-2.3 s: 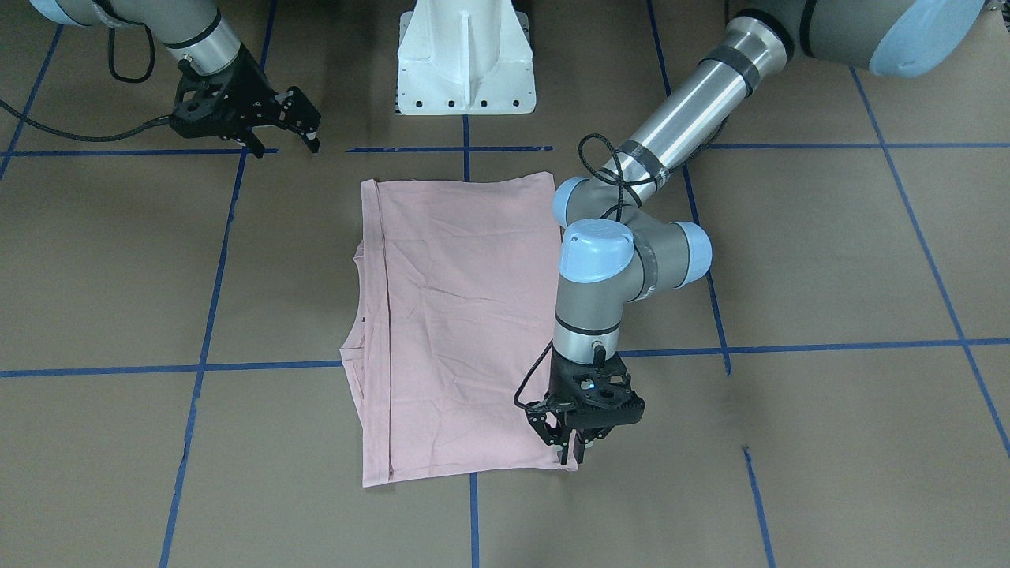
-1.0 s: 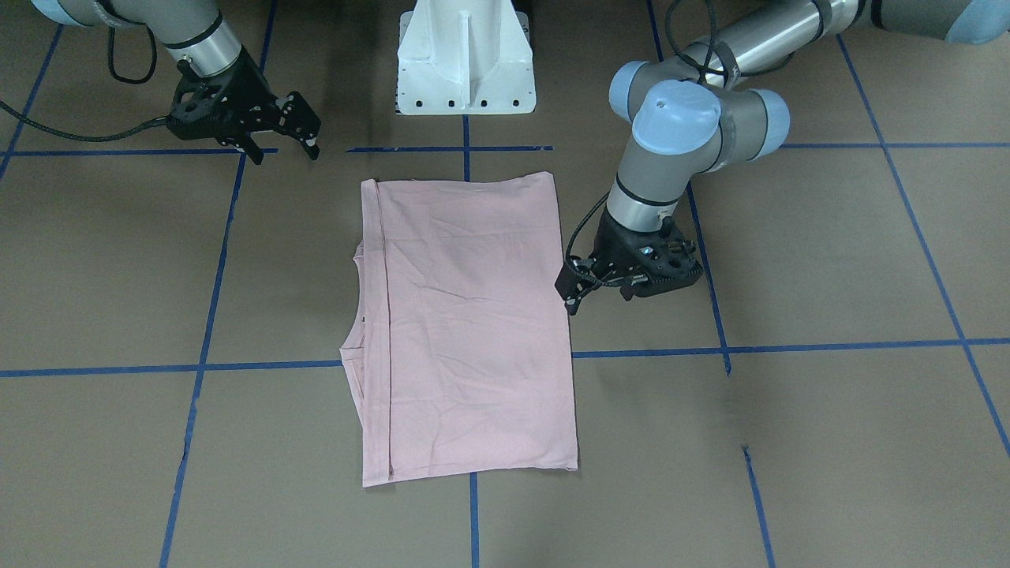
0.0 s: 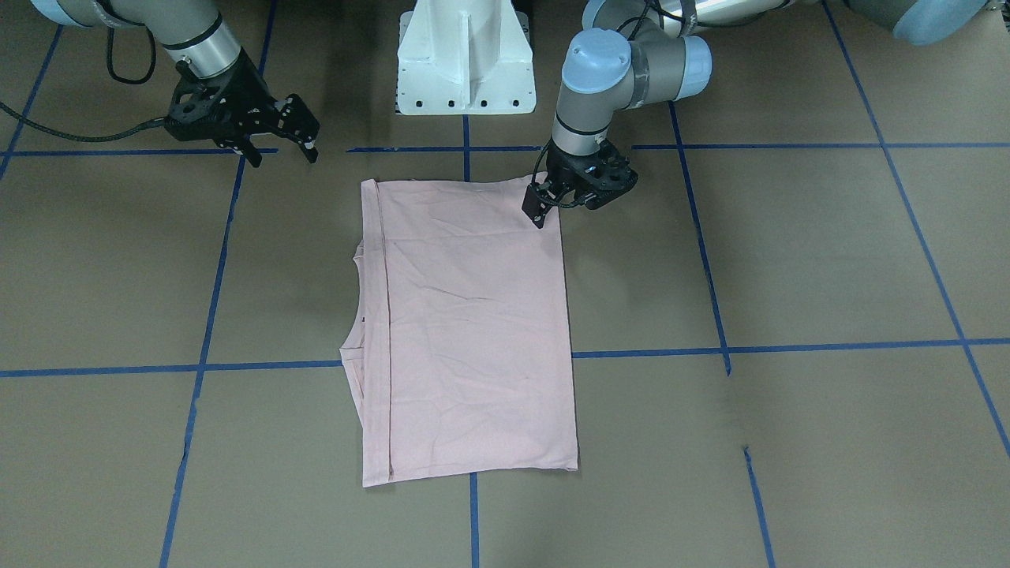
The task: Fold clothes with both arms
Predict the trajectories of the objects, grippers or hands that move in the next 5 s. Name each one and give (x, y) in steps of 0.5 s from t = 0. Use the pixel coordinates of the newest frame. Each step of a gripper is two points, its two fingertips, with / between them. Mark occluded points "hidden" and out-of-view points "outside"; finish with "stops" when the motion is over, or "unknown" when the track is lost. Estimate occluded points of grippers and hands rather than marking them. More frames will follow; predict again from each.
robot's left gripper: (576, 205)/(538, 226) (563, 183)/(524, 201) (562, 178)/(524, 197) (559, 175)/(523, 193) (561, 175)/(525, 193) (561, 175)/(527, 192) (551, 180)/(532, 189) (538, 181)/(537, 181) (536, 168)/(535, 169) stops
robot's right gripper: (314, 161)/(262, 166) (314, 162)/(262, 166) (314, 162)/(262, 167) (314, 163)/(262, 167) (313, 163)/(261, 167) (312, 163)/(260, 168) (311, 164)/(259, 168) (311, 164)/(259, 168) (339, 174)/(289, 169) (398, 176)/(351, 163) (332, 172)/(282, 169)

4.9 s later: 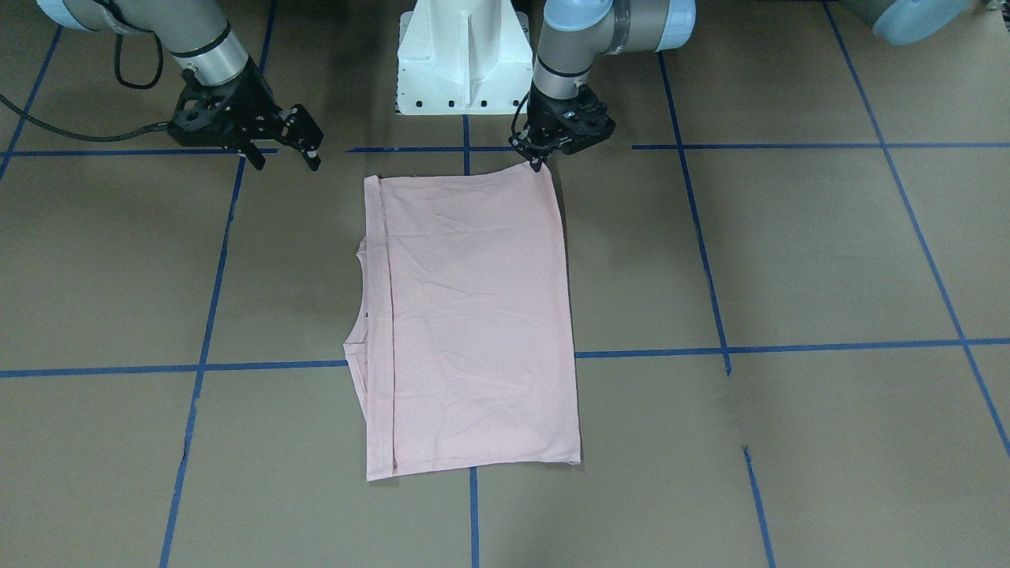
pink shirt: (467, 322) (467, 322) (467, 322) (467, 322) (467, 322) (466, 317) (466, 310) (476, 263) (480, 267) (483, 275) (486, 282)
robot's left gripper: (536, 167)/(534, 168) (535, 167)/(534, 168) (534, 167)/(533, 167) (534, 167)/(533, 167) (534, 167)/(533, 167) (534, 167)/(532, 168) (529, 153)/(527, 154) (517, 108)/(516, 109) (517, 91)/(516, 91) (538, 140)/(537, 141) (544, 168)/(543, 168)
robot's right gripper: (396, 180)/(349, 168) (426, 191)/(381, 175) (420, 199)/(376, 181) (416, 201)/(373, 183) (407, 199)/(386, 191) (400, 195)/(398, 195) (403, 185)/(401, 184) (400, 156)/(398, 155) (407, 143)/(406, 143) (416, 181)/(415, 180) (416, 219)/(414, 219)

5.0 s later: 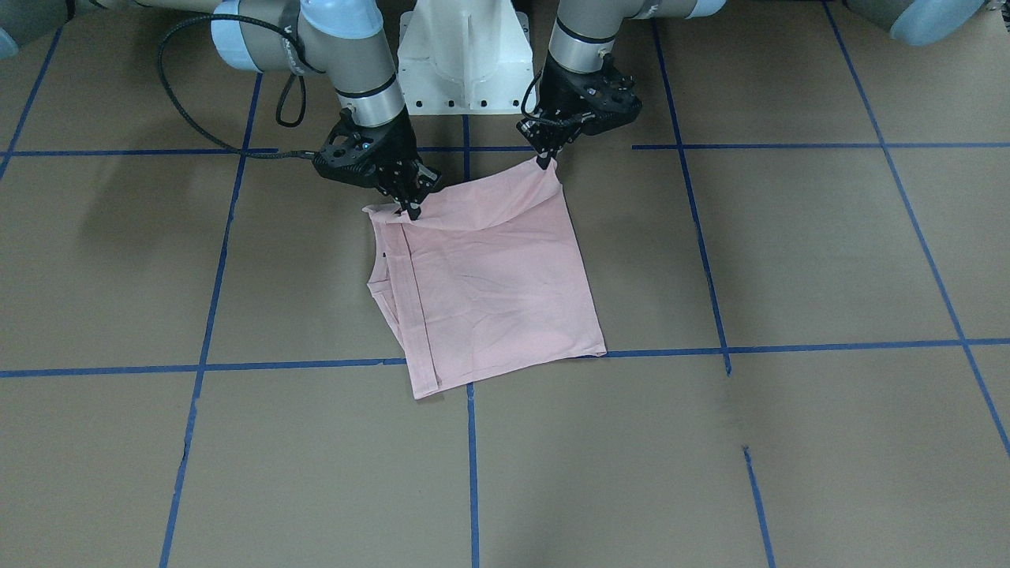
pink shirt: (486, 282) (487, 306) (488, 314) stops
robot's left gripper: (545, 171)/(544, 172) (576, 288)/(574, 289) (649, 355)/(607, 379) (672, 357)/(623, 380) (817, 365)/(758, 378) outside/(952, 350) outside outside outside outside outside
robot's right gripper: (418, 223)/(416, 223) (446, 324)/(444, 323) (450, 408)/(411, 396) (415, 431)/(353, 417) (241, 421)/(161, 424) outside outside outside outside stops

